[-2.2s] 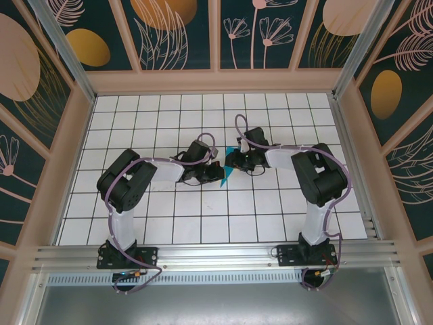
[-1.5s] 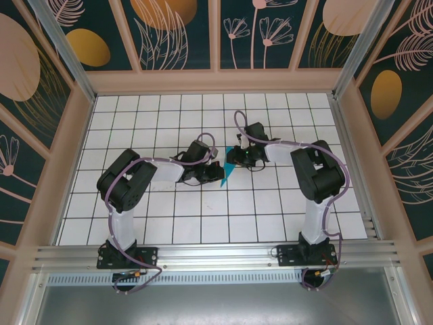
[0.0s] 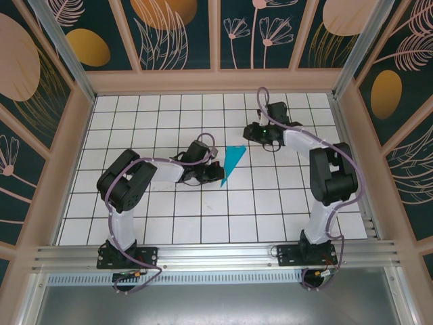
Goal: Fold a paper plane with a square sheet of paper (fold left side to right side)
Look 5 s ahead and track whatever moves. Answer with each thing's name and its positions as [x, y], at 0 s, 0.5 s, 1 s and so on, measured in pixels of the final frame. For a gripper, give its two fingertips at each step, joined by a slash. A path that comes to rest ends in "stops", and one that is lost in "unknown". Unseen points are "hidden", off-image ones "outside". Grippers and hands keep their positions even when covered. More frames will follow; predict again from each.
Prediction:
robot's left gripper: [225, 176]/[225, 175] [225, 175]/[225, 175] [221, 168]/[222, 168] [227, 170]/[228, 170] [231, 173]/[231, 173] [228, 175]/[228, 174] [220, 181]/[220, 181] [215, 187]/[215, 187] [199, 164]/[206, 163] [175, 146]/[190, 143] [170, 146]/[186, 143]
robot's right gripper: [244, 134]/[249, 135] [229, 152]/[234, 153] [229, 153]/[234, 154] [229, 153]/[234, 154] [229, 153]/[234, 154] [229, 153]/[234, 154] [229, 153]/[234, 154] [229, 153]/[234, 154] [232, 142]/[241, 143] [223, 150]/[240, 152] [232, 162]/[237, 163]

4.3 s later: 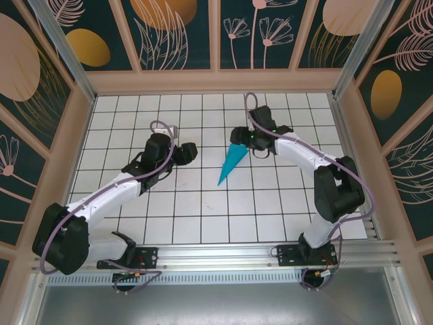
blue paper: [233, 158] [233, 160] [220, 150] [227, 161] [235, 171] [234, 172] [234, 172] [232, 159] [229, 147] stops
robot's left gripper: [181, 147]/[194, 145] [171, 148]/[187, 144] [167, 146]/[185, 142] [164, 147]/[183, 142] [157, 145]/[180, 139] [157, 147]/[179, 141] [157, 147]/[179, 141] [154, 147]/[176, 141] stops
robot's right gripper: [233, 138]/[247, 140] [228, 162]/[240, 164] [225, 150]/[226, 150] [235, 170]/[236, 170] [237, 157]/[248, 158] [230, 175]/[239, 175] [229, 180]/[235, 180] [228, 162]/[229, 161] [227, 153]/[229, 153] stops

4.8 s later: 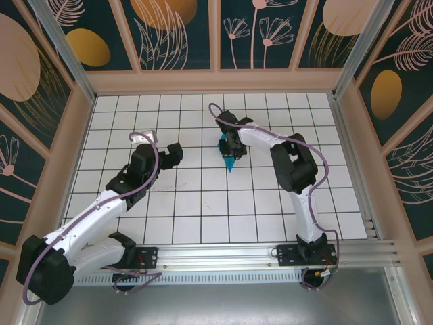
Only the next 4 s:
robot's left gripper: [152, 149]/[175, 143] [153, 149]/[176, 143] [145, 146]/[167, 138] [105, 151]/[127, 137] [103, 165]/[127, 155] [106, 155]/[131, 148] [106, 154]/[132, 147] [114, 150]/[139, 145] [112, 149]/[136, 143]
robot's right gripper: [227, 155]/[230, 155] [223, 158]/[230, 156] [230, 134]/[246, 131] [288, 141]/[313, 146] [296, 152]/[319, 157] [292, 143]/[315, 145] stops

